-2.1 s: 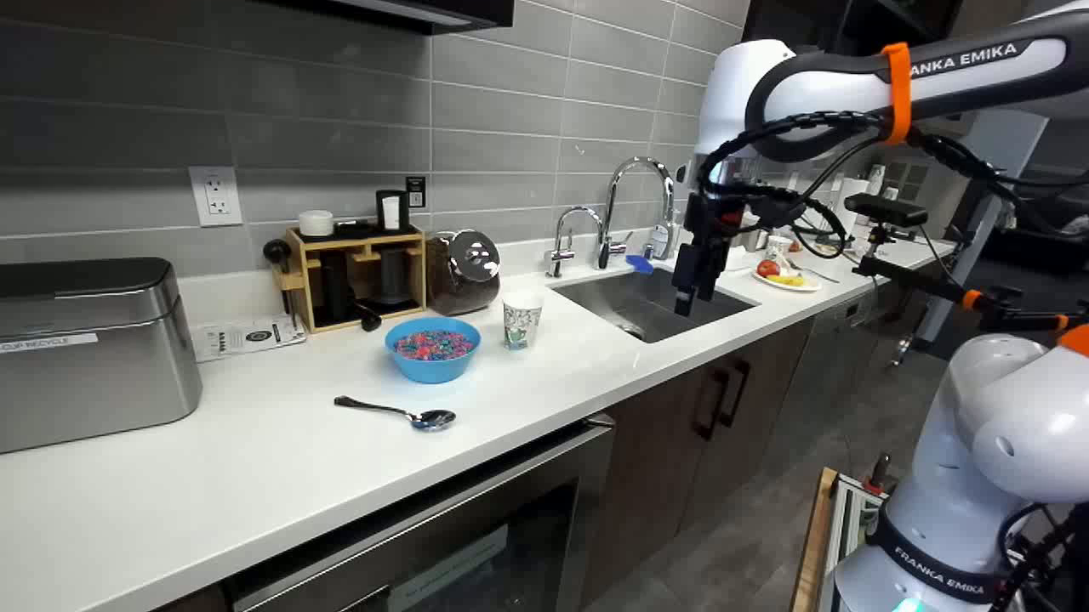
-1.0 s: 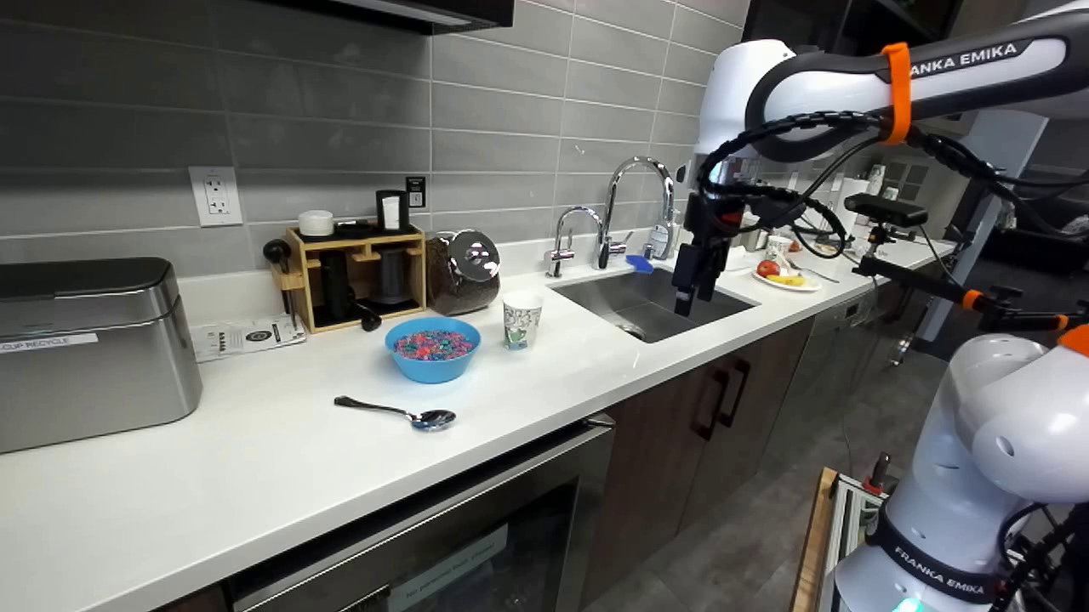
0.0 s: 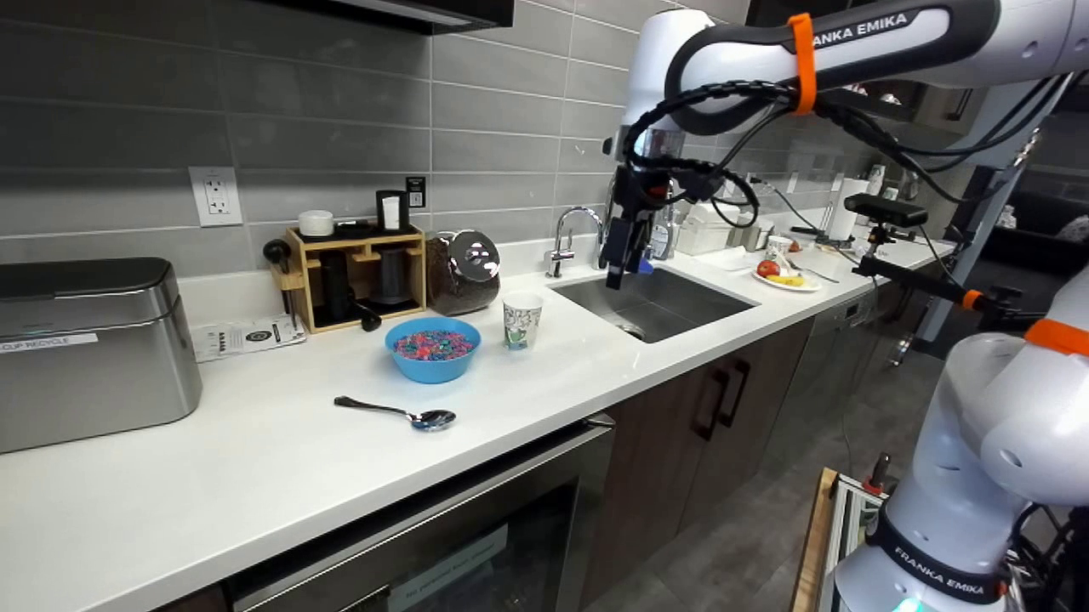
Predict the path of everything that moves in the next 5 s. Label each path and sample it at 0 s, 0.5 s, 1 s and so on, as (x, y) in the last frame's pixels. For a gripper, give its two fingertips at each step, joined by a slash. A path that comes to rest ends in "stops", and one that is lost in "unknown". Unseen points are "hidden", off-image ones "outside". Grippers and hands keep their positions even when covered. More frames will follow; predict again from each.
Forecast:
gripper: (632, 272)/(616, 288) (600, 274)/(580, 299) (589, 271)/(571, 296) (595, 269)/(578, 295) (586, 266)/(575, 304) (541, 255)/(530, 309) (505, 271)/(494, 325) (500, 258)/(490, 312) (446, 281)/(429, 336) (420, 318)/(395, 369) (404, 342)/(376, 390)

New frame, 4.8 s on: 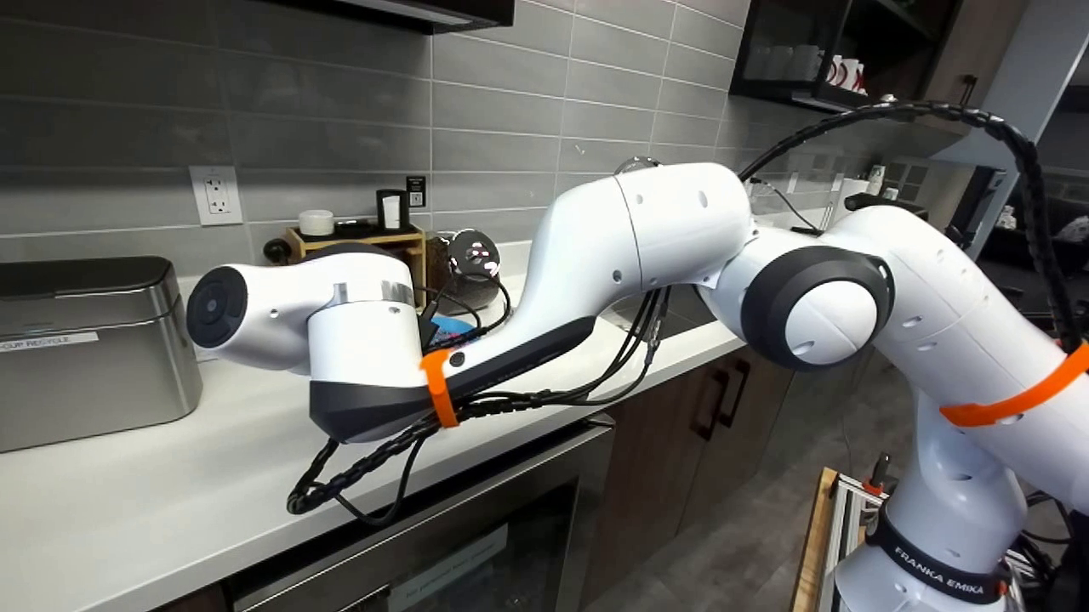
gripper: (412, 334)/(383, 382) (395, 352)/(366, 401) (398, 373)/(374, 424) (412, 373)/(392, 424) (412, 376)/(395, 425) (413, 378)/(397, 425) (408, 381)/(390, 422) (403, 380)/(383, 422) (400, 385)/(380, 425) (395, 394)/(380, 428) (388, 410)/(382, 422)

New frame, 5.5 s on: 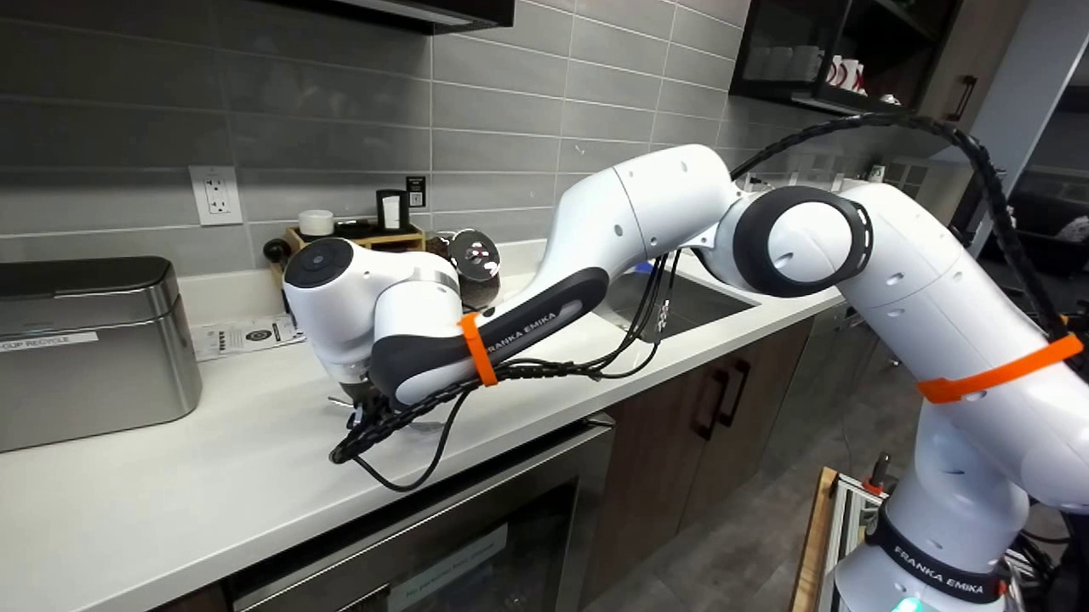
gripper: (388, 412)/(386, 416) (397, 408)/(396, 412) (410, 377)/(409, 380) (411, 378)/(410, 381) (413, 389)/(413, 393) (414, 386)/(411, 402) (412, 394)/(412, 395) (420, 385)/(418, 399) (429, 382)/(425, 402) stops

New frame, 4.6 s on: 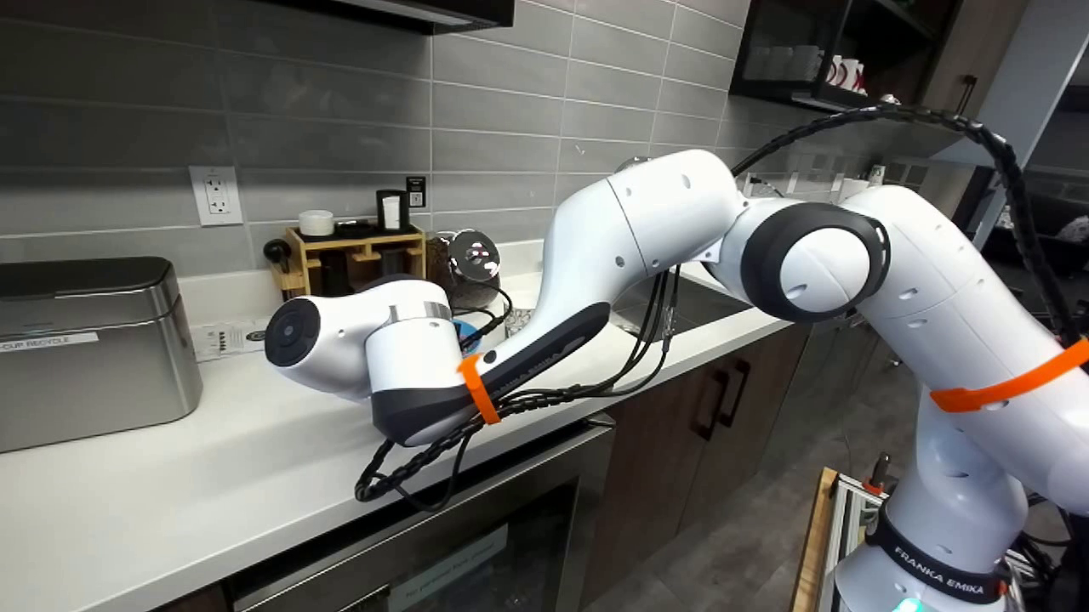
gripper: (430, 386)/(427, 404) (432, 388)/(429, 406) (436, 389)/(433, 405) (442, 390)/(438, 406) (446, 392)/(442, 405) (448, 394)/(447, 397) (448, 392)/(448, 395) (429, 380)/(428, 383) (417, 344)/(416, 347) (435, 299)/(433, 301) (432, 295)/(430, 297)

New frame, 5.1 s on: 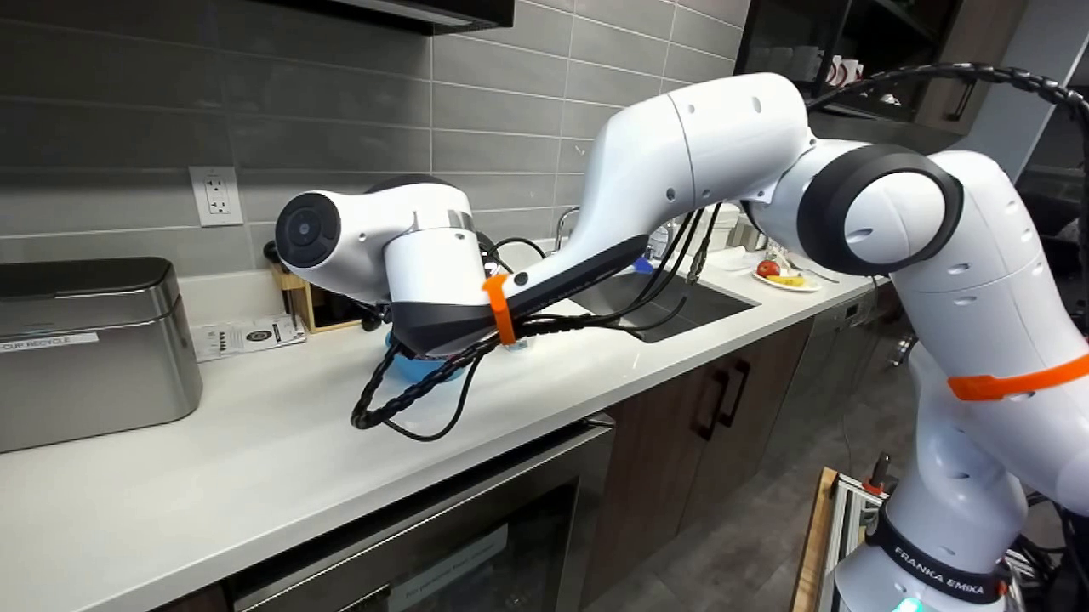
gripper: (429, 293)/(427, 295) (422, 289)/(419, 291) (421, 289)/(418, 290) (419, 276)/(416, 277) (416, 291)/(413, 291) (410, 305)/(408, 305) (408, 310)/(405, 311) (404, 314)/(402, 315) (405, 318)/(402, 319) stops

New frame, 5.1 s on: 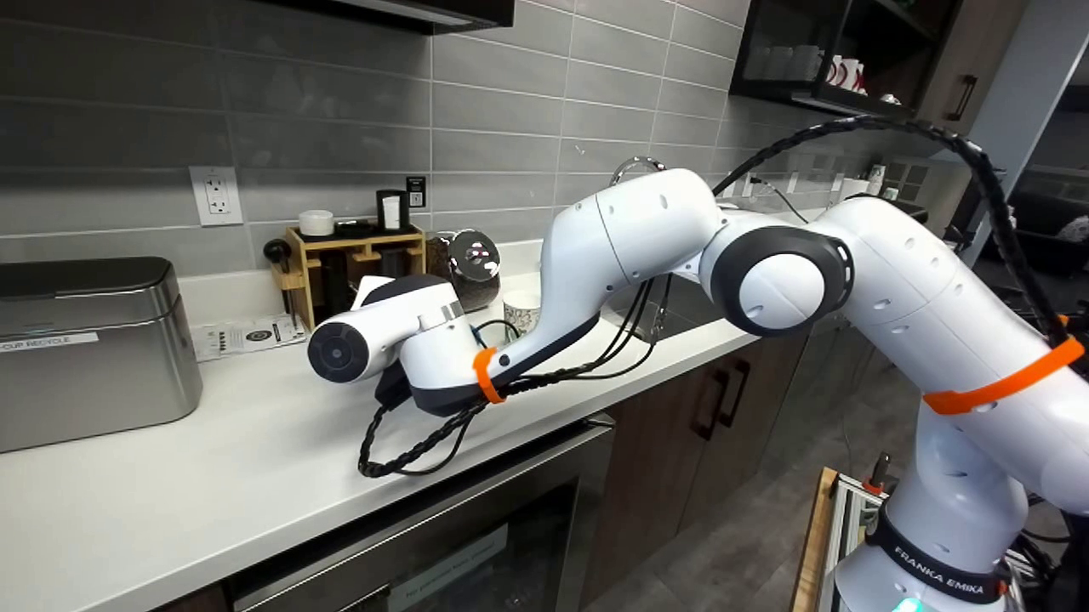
gripper: (405, 324)/(402, 325) (404, 323)/(402, 325) (401, 323)/(399, 325) (399, 318)/(398, 320) (396, 301)/(394, 304) (402, 284)/(401, 286) (413, 266)/(412, 268) (435, 263)/(433, 265) (469, 269)/(468, 271) (489, 263)/(488, 265) (494, 267)/(492, 269)

